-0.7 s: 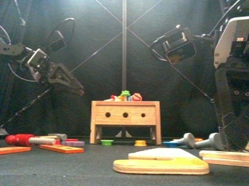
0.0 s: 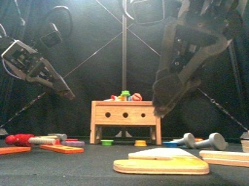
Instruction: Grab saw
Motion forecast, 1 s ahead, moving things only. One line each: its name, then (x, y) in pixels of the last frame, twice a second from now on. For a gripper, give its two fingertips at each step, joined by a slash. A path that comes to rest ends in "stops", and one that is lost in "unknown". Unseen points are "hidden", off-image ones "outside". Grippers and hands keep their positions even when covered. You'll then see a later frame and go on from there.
left gripper: (73, 99)/(74, 97) (72, 92)/(74, 89) (70, 91)/(72, 89)
right gripper: (161, 118)/(156, 115) (154, 147)/(148, 142) (155, 171)/(149, 161)

